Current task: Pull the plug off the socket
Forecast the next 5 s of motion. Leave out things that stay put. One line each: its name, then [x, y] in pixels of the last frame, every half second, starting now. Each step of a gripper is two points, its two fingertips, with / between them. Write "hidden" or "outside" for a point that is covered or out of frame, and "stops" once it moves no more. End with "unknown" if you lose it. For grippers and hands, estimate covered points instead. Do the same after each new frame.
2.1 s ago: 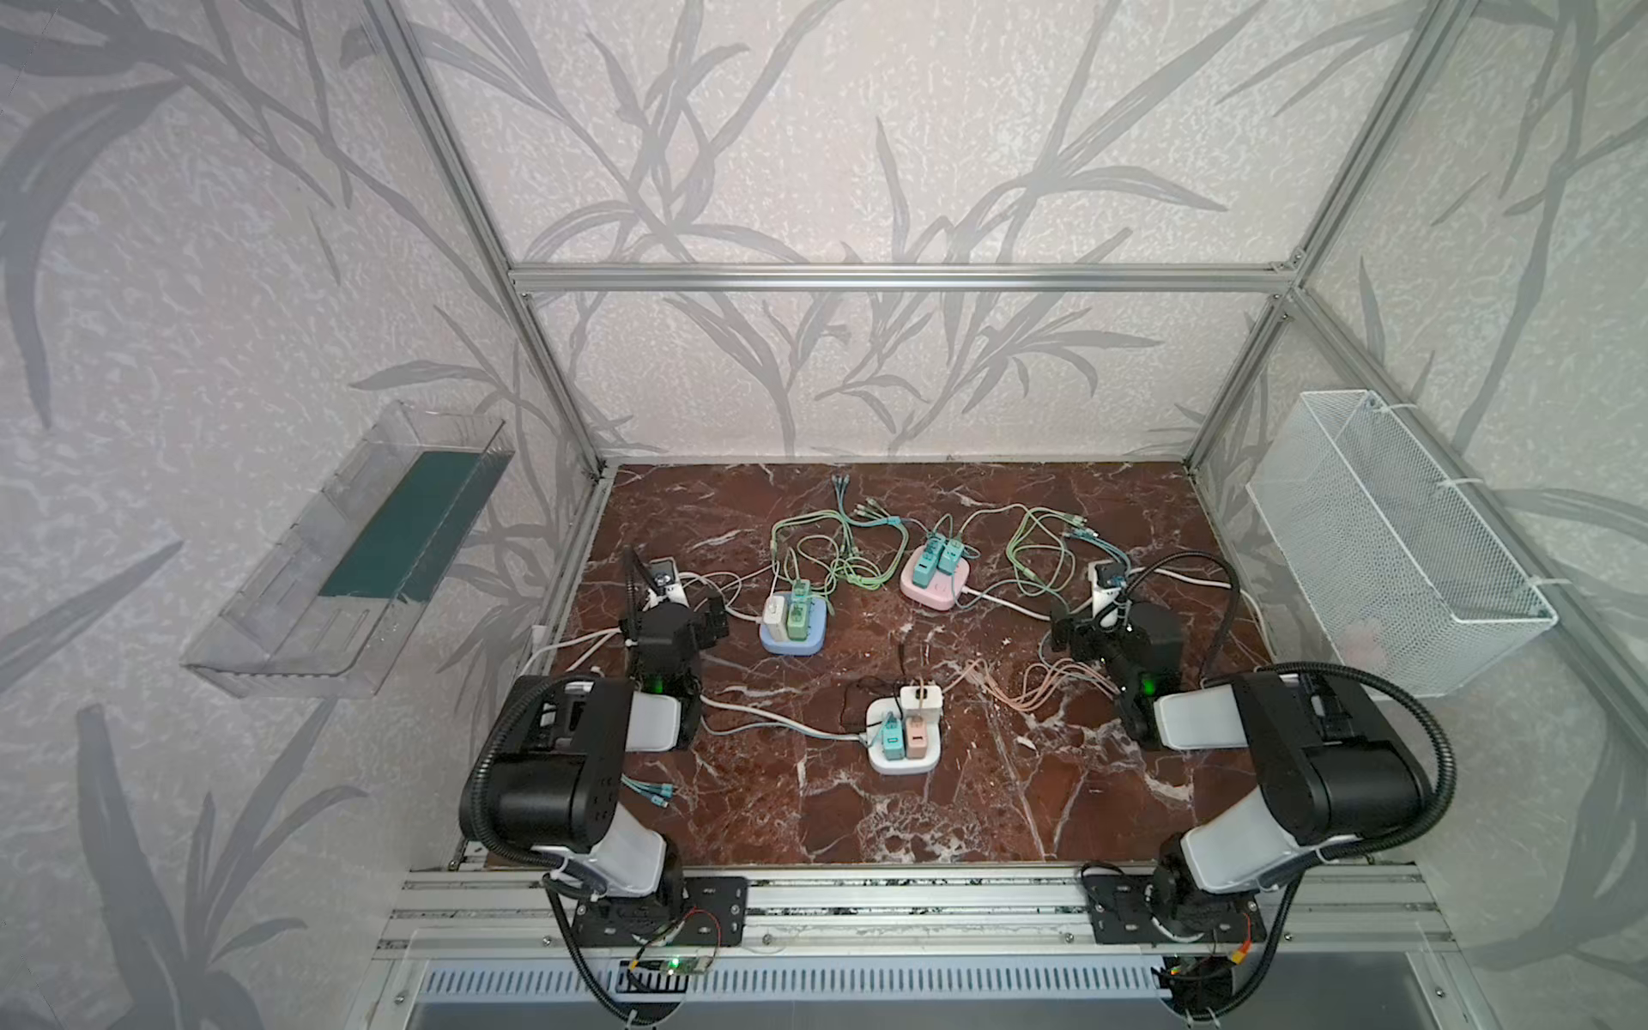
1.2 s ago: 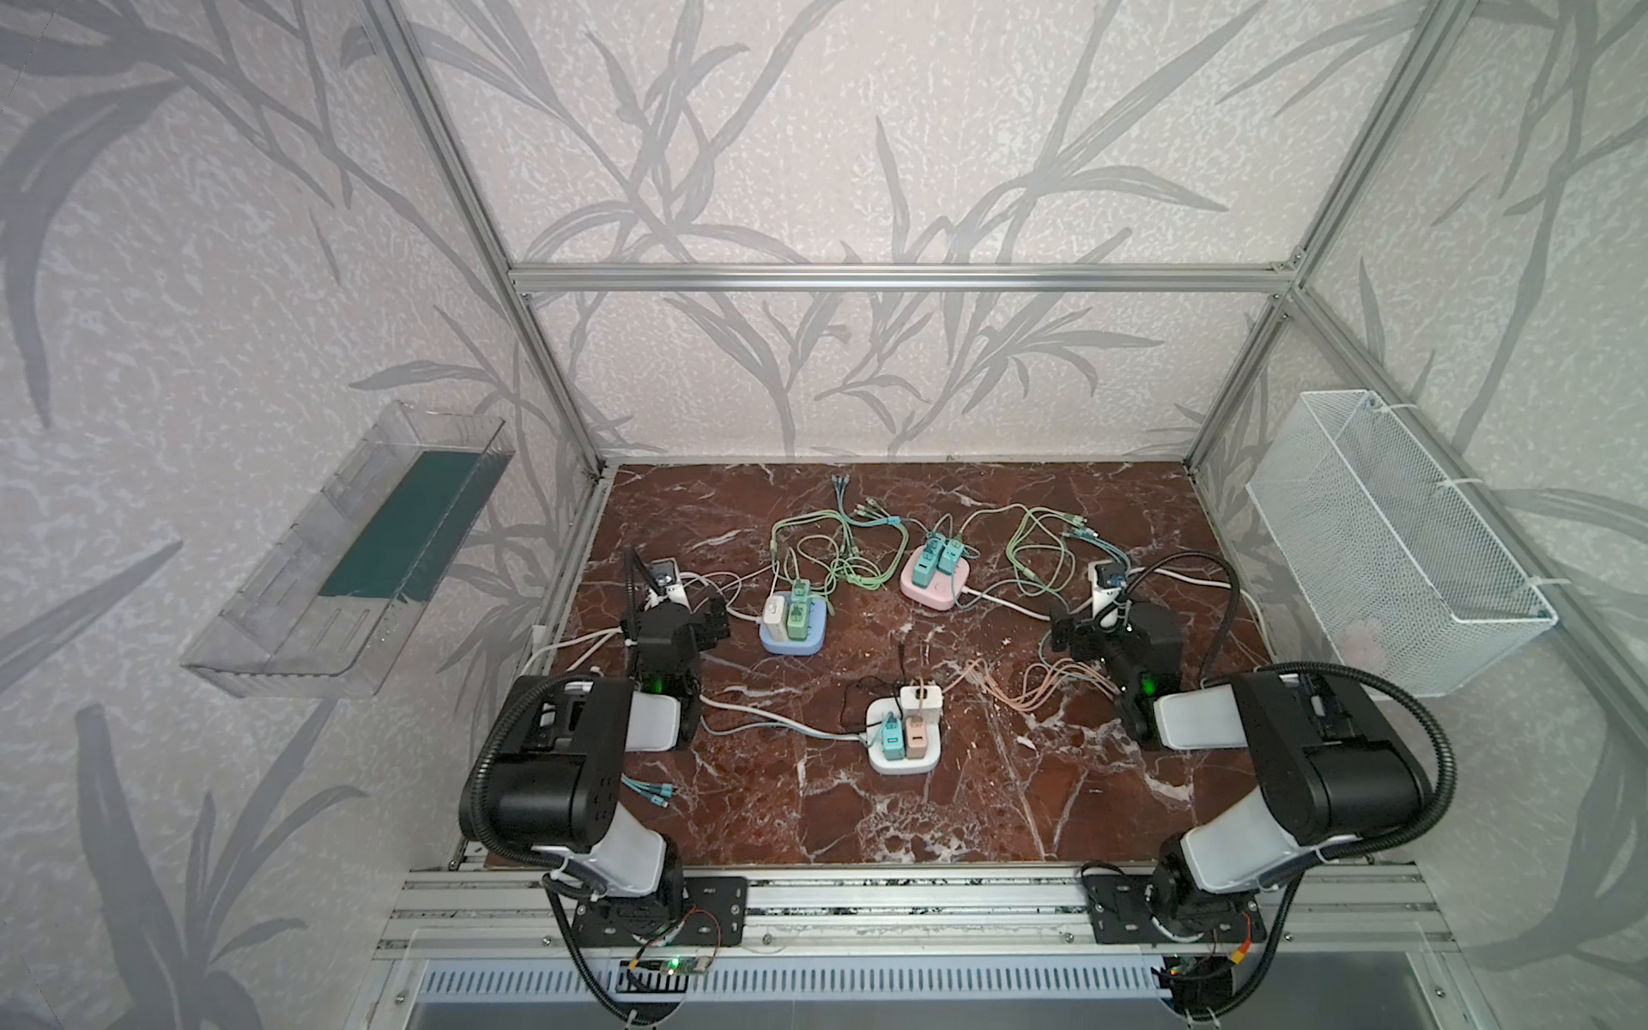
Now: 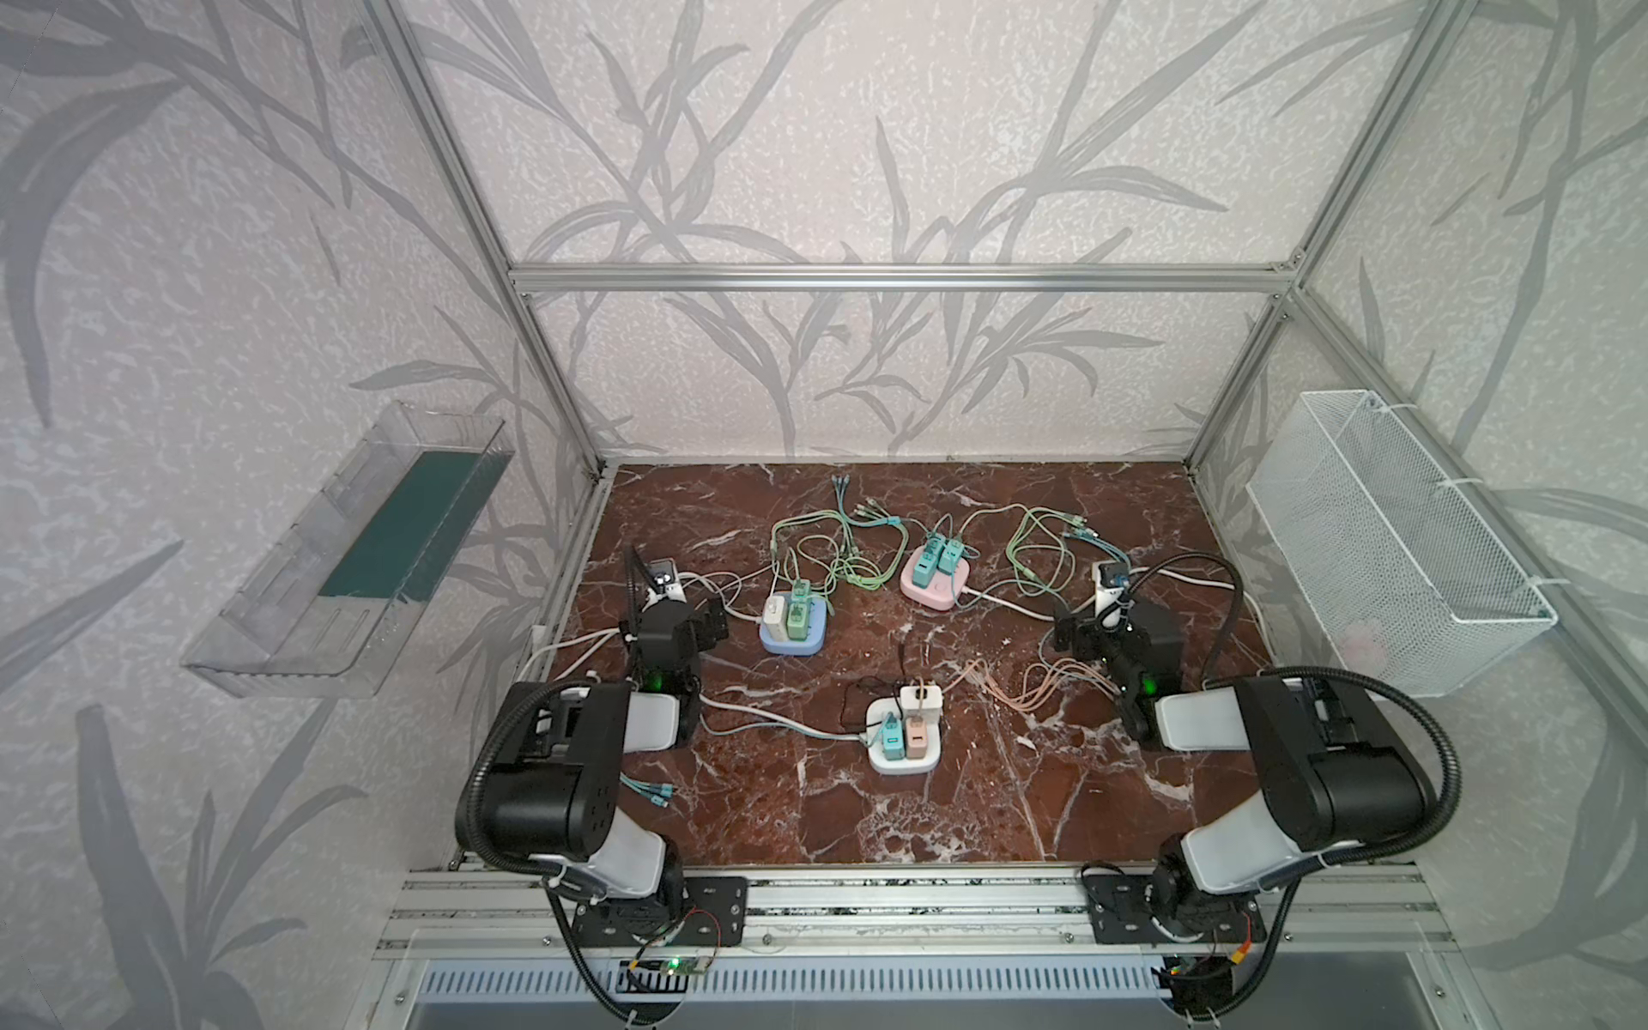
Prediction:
robot's left gripper: [640, 605]/[702, 592] [623, 588]/[685, 562] [712, 639]/[769, 627] [788, 681]/[846, 684] [852, 716]/[899, 731] [879, 753]/[913, 760] [874, 749]/[900, 748] [874, 732]/[897, 731] [882, 736]/[905, 735] [890, 729]/[907, 728] [894, 725]/[913, 726]
robot's right gripper: [1057, 602]/[1115, 595] [1060, 563]/[1107, 562] [976, 680]/[1009, 674] [953, 718]/[981, 713] [945, 727]/[973, 723] [942, 728]/[969, 724] [943, 732]/[971, 728] [936, 729]/[964, 725] stops

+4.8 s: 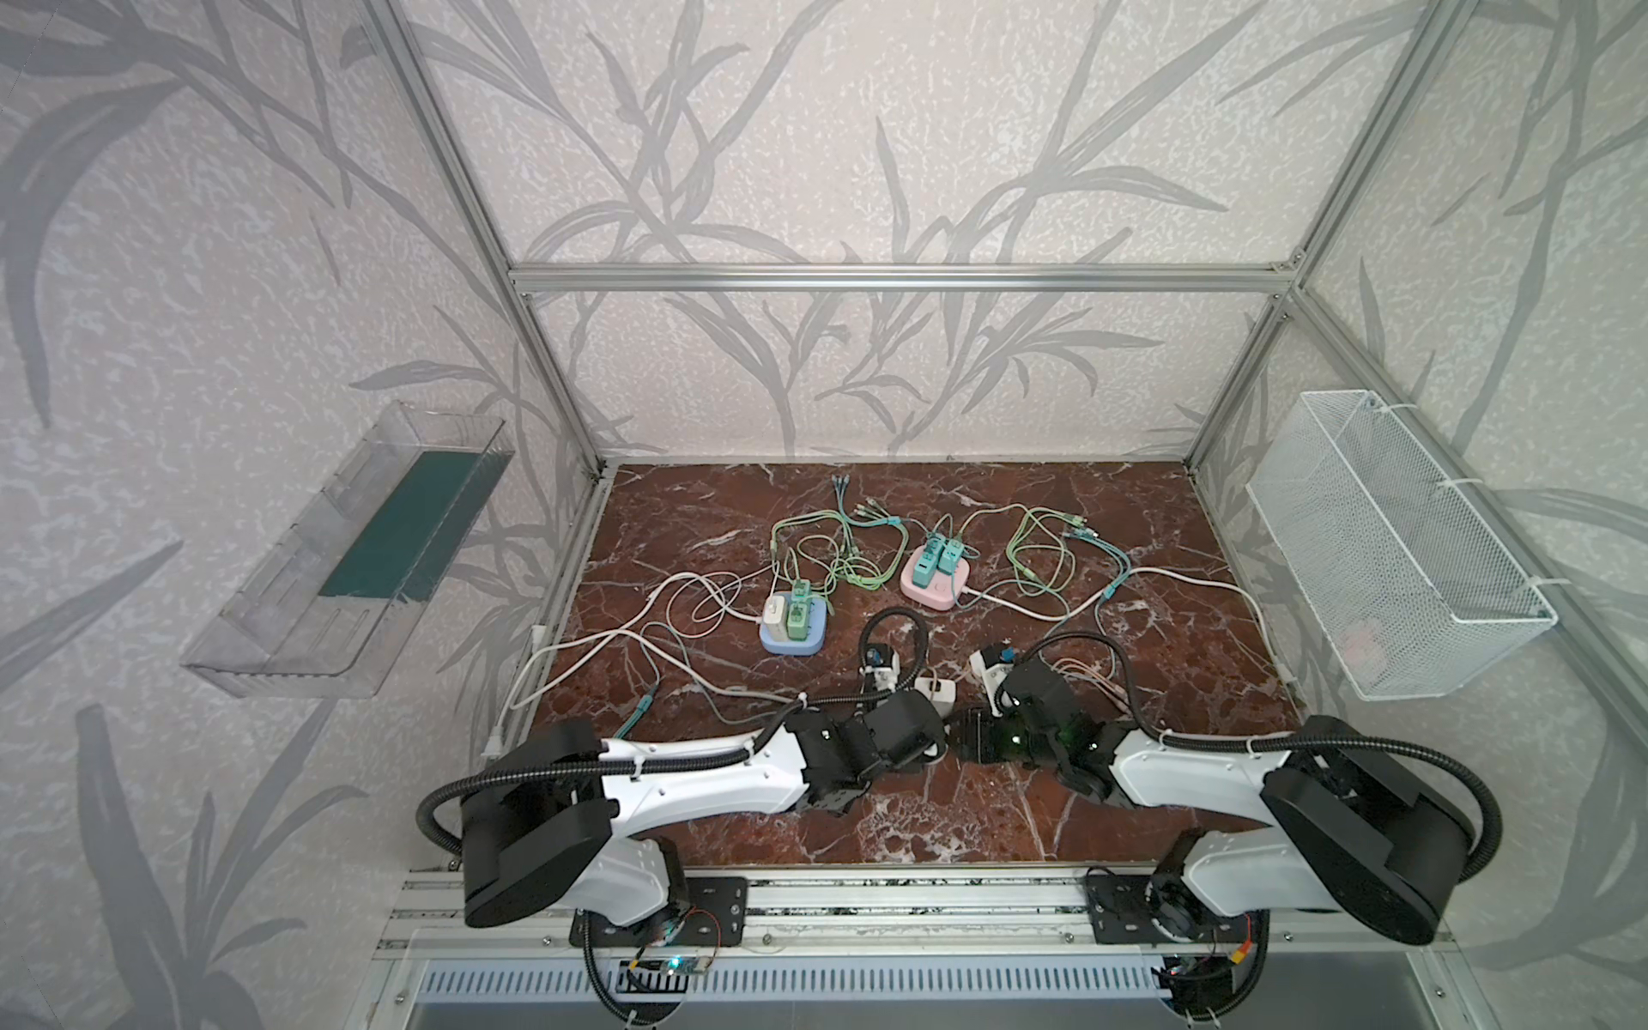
teal plug: hidden hidden hidden hidden hidden [850, 729] [851, 741] [842, 760] [837, 763] stops
robot's left gripper: [894, 725]/[912, 725] [897, 727]/[911, 727] [897, 726]/[912, 726] [898, 713]/[913, 713] [889, 710]/[903, 709] [847, 731]/[861, 729] [849, 748]/[861, 747] [840, 765]/[852, 763] [830, 771]/[849, 766] [798, 776]/[829, 767] [793, 777]/[821, 761]

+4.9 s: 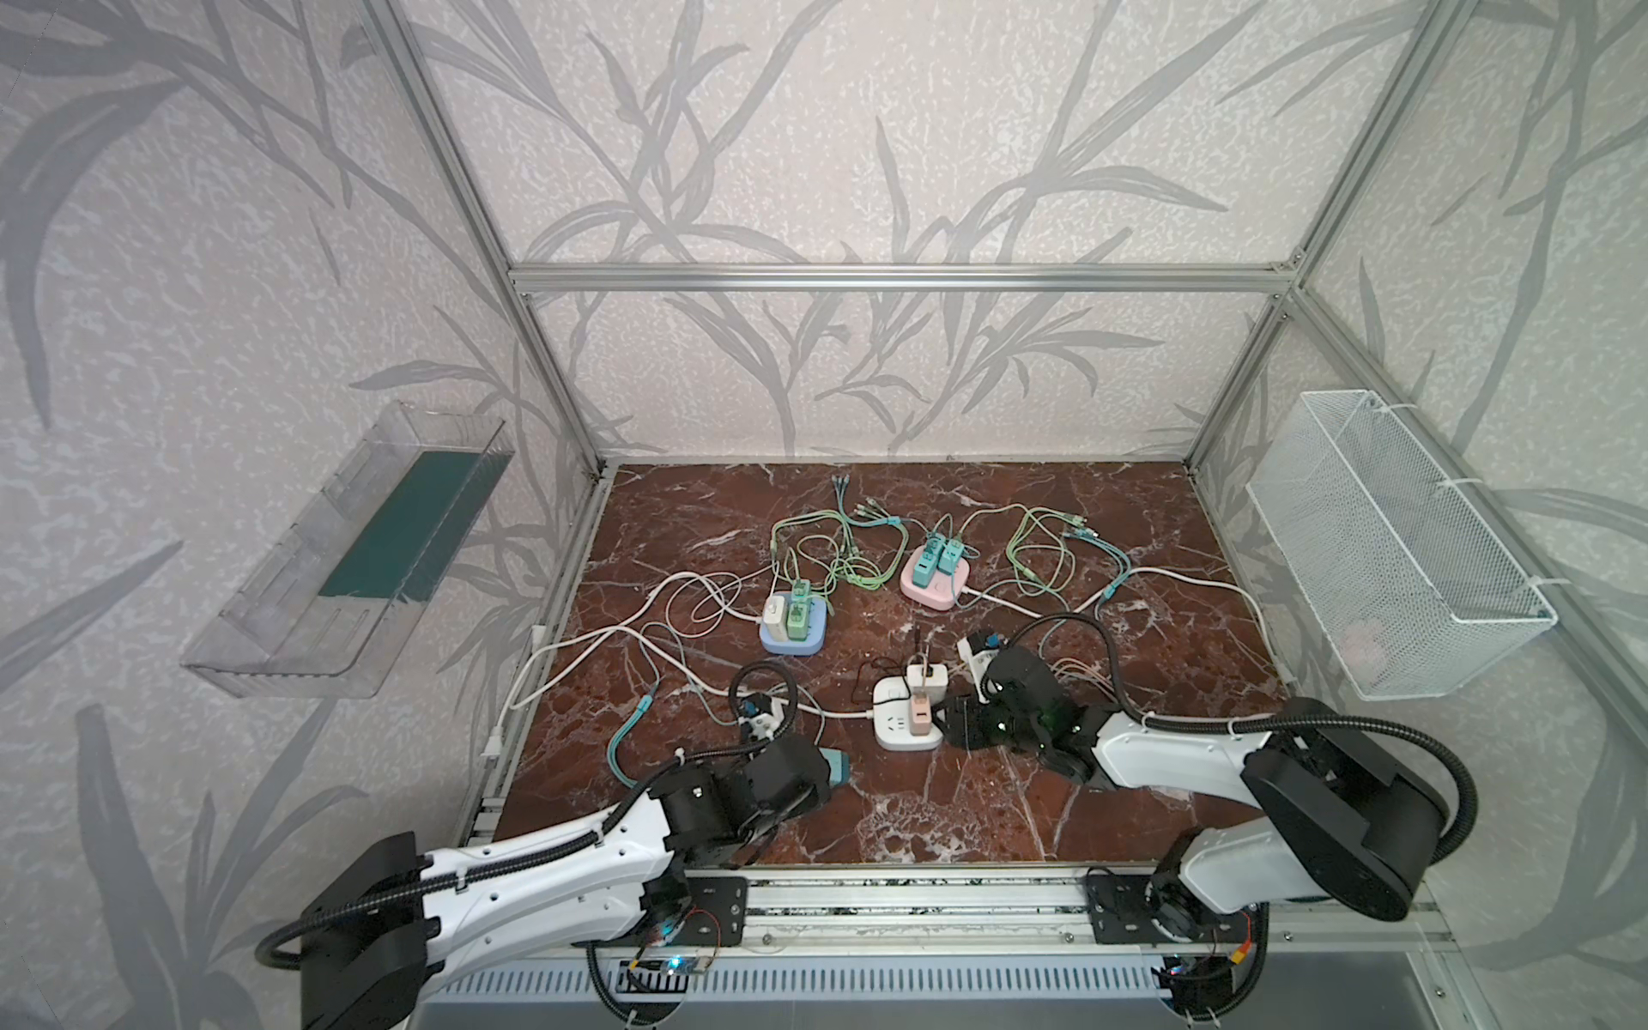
robot's left gripper: [796, 778]/[826, 765] [774, 760]/[802, 743] [775, 743]/[810, 730] [812, 692]/[855, 682] [837, 692]/[880, 687] [836, 691]/[880, 685] [844, 699]/[887, 694] [848, 711]/[884, 709] [854, 721]/[887, 720] [860, 718]/[893, 717] [862, 714]/[898, 713]
robot's right gripper: [931, 715]/[955, 711] [931, 715]/[955, 711] [946, 720]/[971, 715] [959, 723]/[985, 715] [938, 753]/[971, 738] [908, 736]/[945, 723] [908, 737]/[945, 725] [909, 726]/[939, 718] stops

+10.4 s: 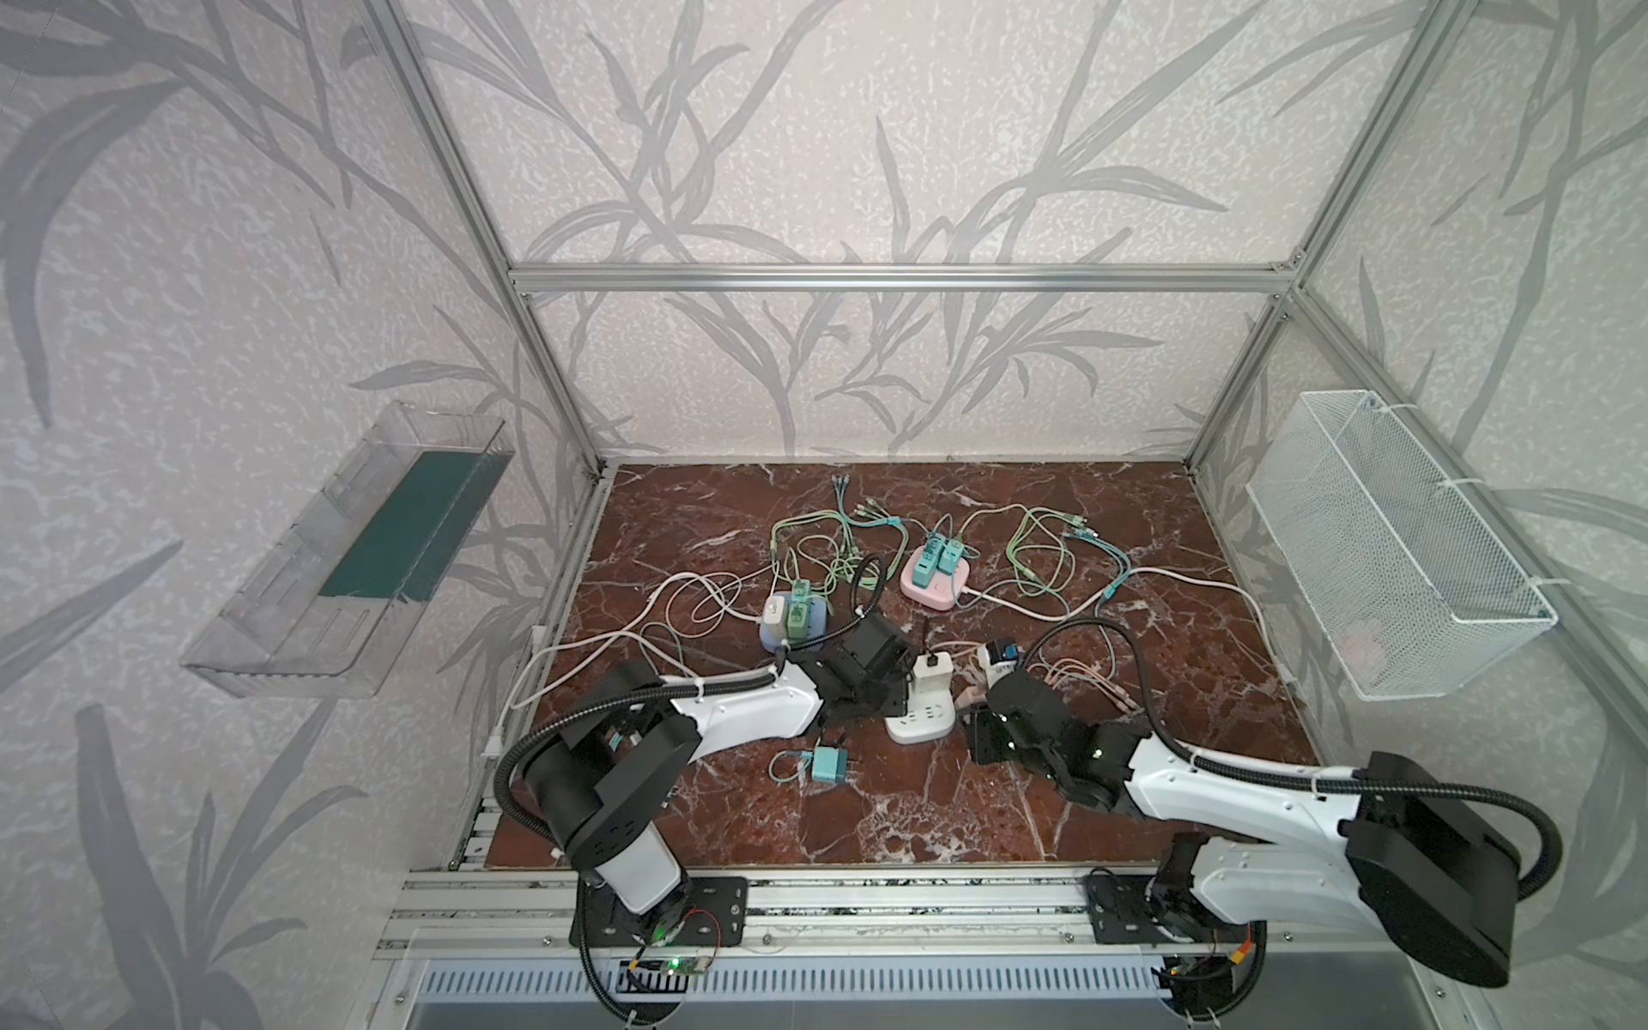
pink plug: [971, 700] [984, 709] [992, 713] [998, 715] [1009, 720] hidden hidden hidden hidden hidden hidden
robot's right gripper: [959, 714]/[974, 712] [973, 718]/[987, 718] [976, 721]/[989, 724] [976, 716]/[988, 720] [997, 721]/[1023, 731] [1010, 711]/[1039, 718] [958, 717]/[995, 708] [928, 711]/[969, 695] [918, 703]/[957, 688] stops

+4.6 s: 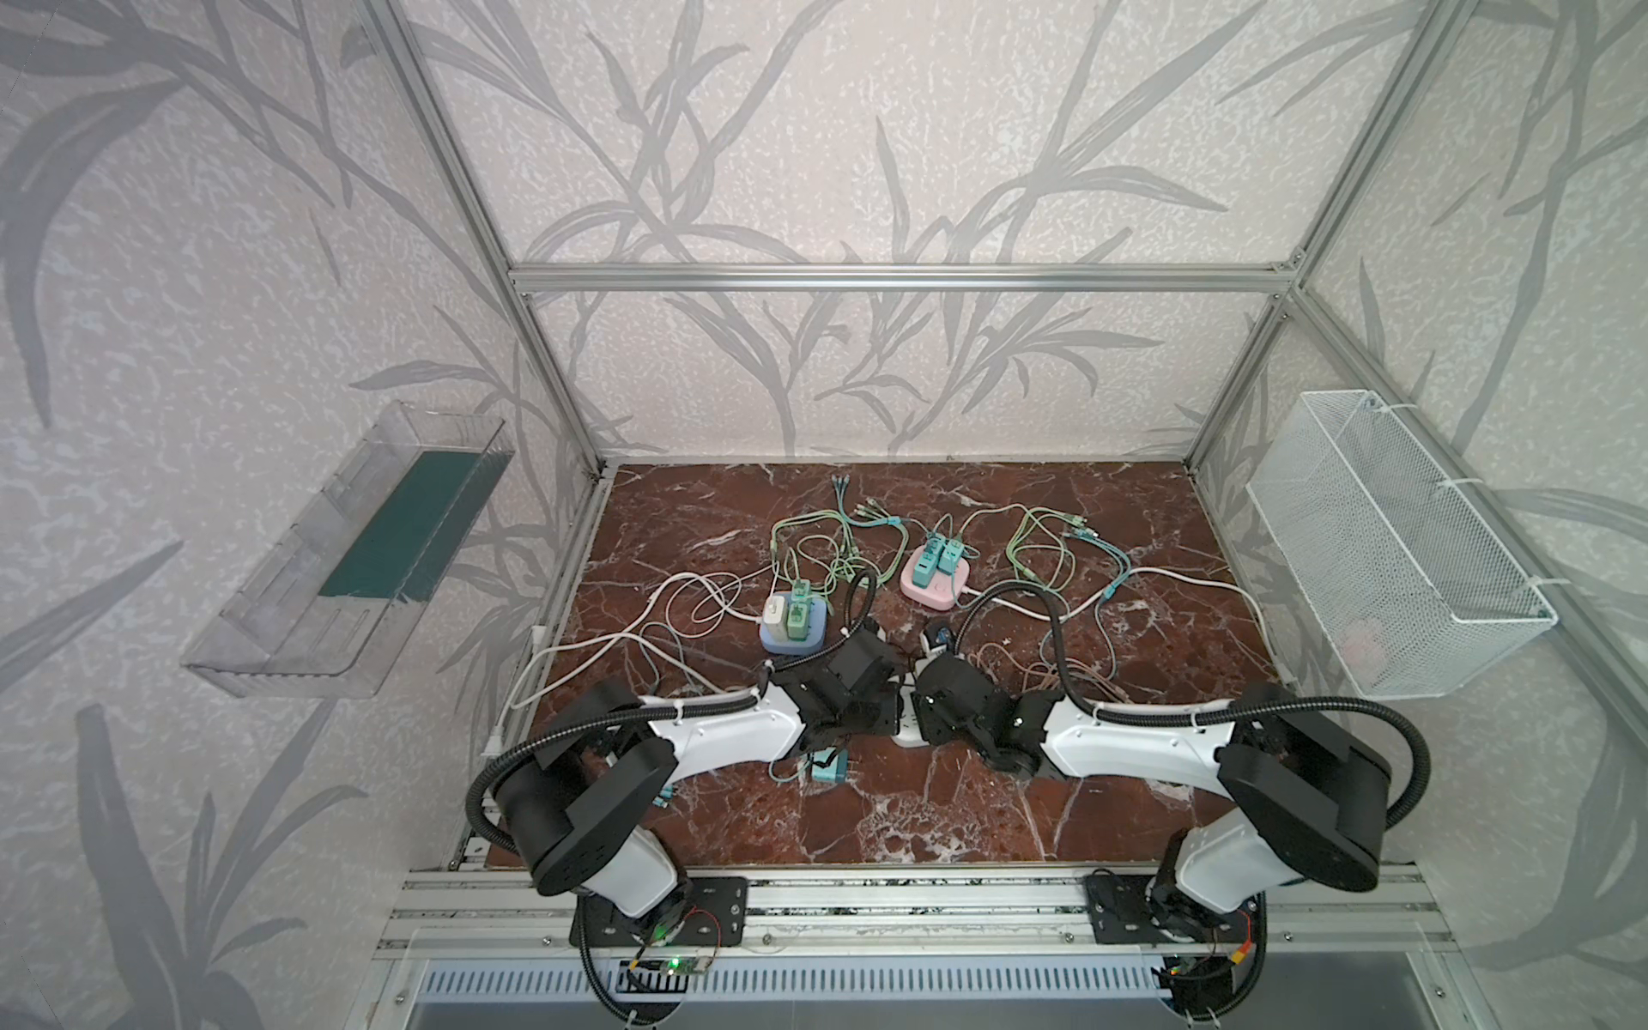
white plug: [937, 675] hidden hidden hidden hidden hidden hidden hidden hidden hidden [945, 641]
robot's right gripper: [915, 697]/[951, 684] [912, 693]/[948, 680] [912, 689]/[944, 677] [911, 690]/[943, 679] [912, 690]/[944, 679] [916, 692]/[949, 682] [918, 694]/[951, 684] [922, 694]/[955, 686] [918, 686]/[951, 680] [923, 668]/[957, 660] [929, 659]/[961, 652]

